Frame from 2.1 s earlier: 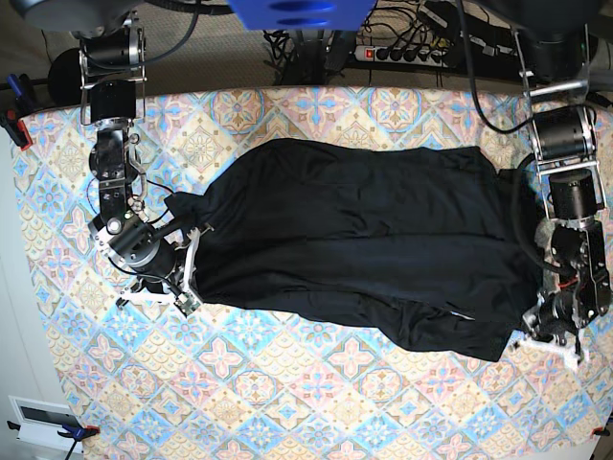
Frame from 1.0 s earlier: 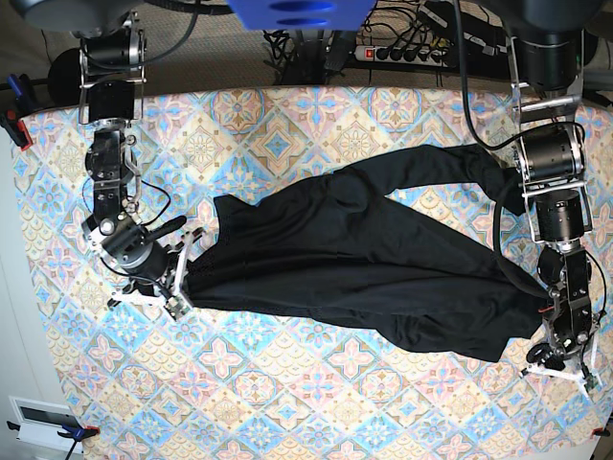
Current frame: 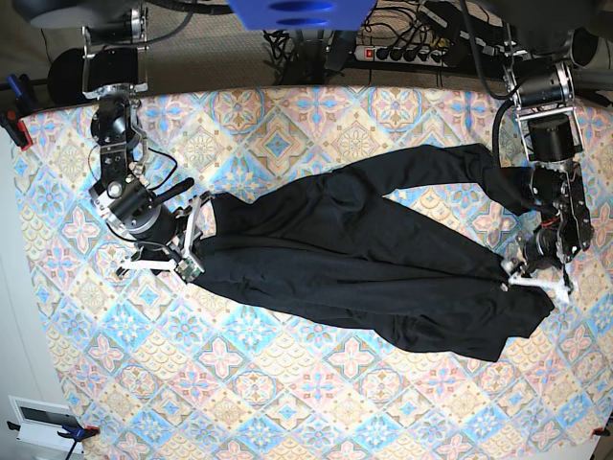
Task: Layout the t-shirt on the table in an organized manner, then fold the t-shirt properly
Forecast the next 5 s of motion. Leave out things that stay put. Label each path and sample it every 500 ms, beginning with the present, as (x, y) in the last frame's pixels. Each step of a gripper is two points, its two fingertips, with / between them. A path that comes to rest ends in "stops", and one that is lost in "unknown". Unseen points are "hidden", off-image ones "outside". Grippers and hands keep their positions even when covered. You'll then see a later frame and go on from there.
robot's left gripper: (525, 262)/(508, 277) (511, 267)/(495, 284) (498, 275)/(482, 289) (492, 286)/(477, 301) (497, 288)/(482, 302) (493, 280)/(477, 294) (500, 279)/(484, 293) (502, 279)/(486, 293) (507, 268)/(492, 283) (505, 274)/(492, 286) (492, 281)/(491, 281)

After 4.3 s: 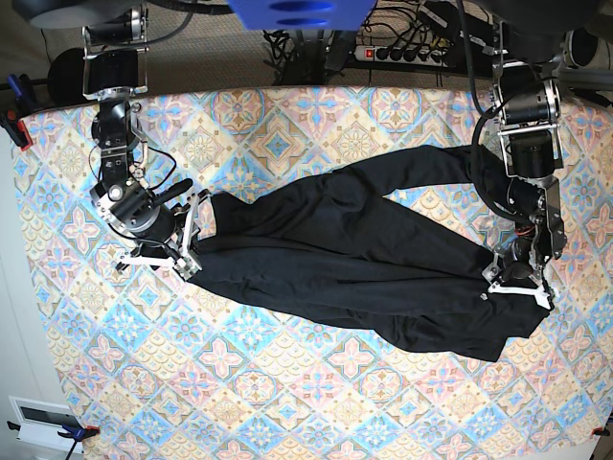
black long-sleeved t-shirt: (377, 257) (377, 256) (376, 255) (376, 254) (377, 251) (378, 248) (378, 247) stops
robot's left gripper: (506, 271)/(491, 285) (495, 282)/(493, 284) (489, 289)/(488, 290) (516, 246)/(515, 246) (514, 198)/(513, 199) (544, 210)/(534, 223) (559, 216)/(550, 230) (536, 221)/(526, 234) (536, 212)/(526, 225) (528, 219)/(527, 220) (536, 177)/(535, 178)
robot's right gripper: (188, 249)/(179, 257) (188, 249)/(178, 257) (192, 250)/(183, 257) (212, 195)/(203, 203) (228, 180)/(219, 188) (241, 179)/(232, 187) stops

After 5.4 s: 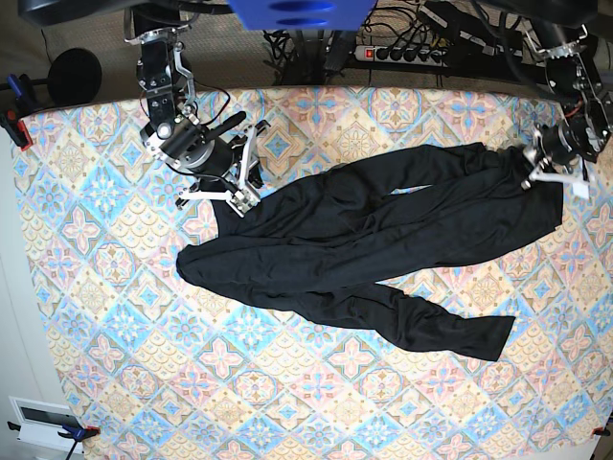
robot's left gripper: (523, 174)/(518, 179) (556, 178)/(545, 194) (560, 169)/(552, 186) (545, 186)/(543, 192) (566, 177)/(565, 178) (568, 143)/(567, 144) (558, 137)/(557, 138) (551, 131)/(550, 132) (557, 127)/(556, 130) (551, 127)/(550, 130) (552, 131)/(551, 134)
robot's right gripper: (251, 181)/(242, 189) (252, 181)/(243, 189) (252, 181)/(243, 189) (252, 181)/(243, 189) (252, 181)/(243, 189) (264, 187)/(255, 195) (313, 206)/(307, 217) (426, 202)/(422, 215) (399, 227)/(392, 243) (375, 244)/(363, 263) (363, 238)/(353, 255)

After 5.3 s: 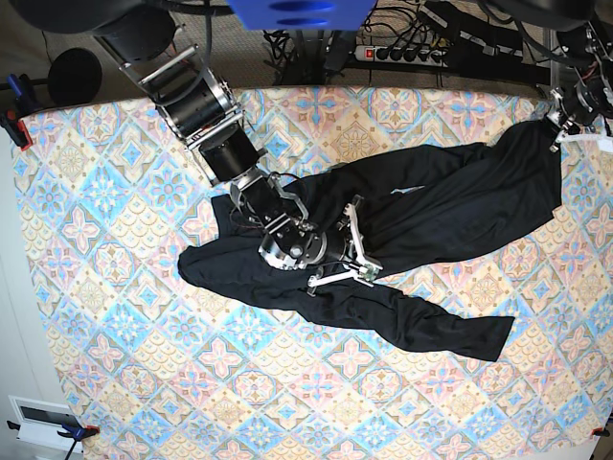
black long-sleeved t-shirt: (385, 236) (364, 256) (366, 257) (369, 259) (369, 259) (376, 261) (388, 265) (386, 278) stops
robot's left gripper: (546, 135)/(545, 137) (547, 145)/(545, 147) (545, 187)/(544, 190) (447, 247)/(441, 248) (456, 244)/(441, 244) (444, 261)/(443, 260) (526, 335)/(524, 335) (568, 365)/(556, 372) (567, 301)/(539, 313) (548, 255)/(529, 270) (531, 263)/(513, 277)
robot's right gripper: (355, 252)/(354, 254) (323, 336)/(321, 338) (320, 324)/(313, 331) (328, 266)/(319, 276) (321, 267)/(312, 276) (321, 266)/(312, 276) (322, 267)/(312, 276) (322, 253)/(313, 262) (323, 253)/(313, 262) (325, 255)/(315, 264) (325, 232)/(315, 241)

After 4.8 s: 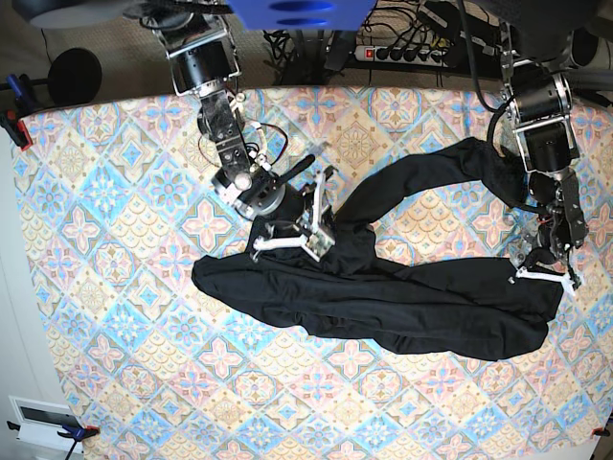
black long-sleeved t-shirt: (387, 283) (387, 282) (407, 263) (407, 263) (406, 263) (405, 262) (404, 262) (382, 252) (345, 238) (339, 237) (339, 237)
robot's left gripper: (540, 259)/(521, 275) (509, 261)/(509, 261) (531, 188)/(531, 189) (544, 191)/(537, 197) (538, 188)/(529, 196) (538, 189)/(530, 196) (538, 189)/(530, 196) (536, 203)/(527, 210) (534, 209)/(525, 217) (513, 201)/(502, 204) (480, 177)/(467, 174)
robot's right gripper: (324, 229)/(314, 238) (323, 233)/(313, 242) (323, 233)/(314, 242) (303, 236)/(293, 244) (248, 239)/(234, 247) (270, 233)/(254, 245) (269, 222)/(259, 229) (207, 217)/(206, 218) (153, 200)/(151, 200) (149, 200)/(148, 201) (151, 193)/(149, 194)

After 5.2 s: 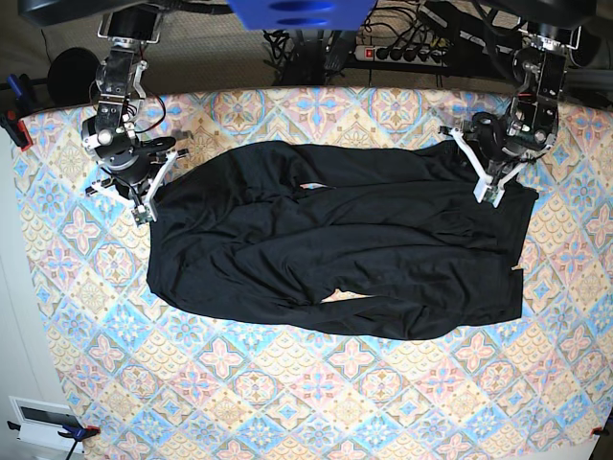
black long-sleeved t-shirt: (339, 237) (339, 238) (341, 234) (338, 230) (337, 228) (337, 227) (337, 227) (337, 227) (339, 228) (345, 231) (352, 236)
robot's left gripper: (466, 164)/(453, 159) (485, 156)/(483, 155) (489, 141)/(487, 140) (490, 122)/(488, 121) (496, 128)/(481, 118) (540, 222)/(523, 224) (511, 256)/(497, 264) (488, 271)/(487, 271) (512, 350)/(510, 351) (541, 367)/(540, 369) (541, 410)/(526, 424)
robot's right gripper: (151, 194)/(150, 194) (151, 194)/(149, 195) (148, 193)/(146, 193) (138, 180)/(136, 181) (139, 180)/(137, 181) (138, 181)/(137, 181) (139, 181)/(138, 182) (140, 181)/(138, 181) (140, 180)/(138, 181) (140, 181)/(139, 181) (138, 189)/(137, 189)

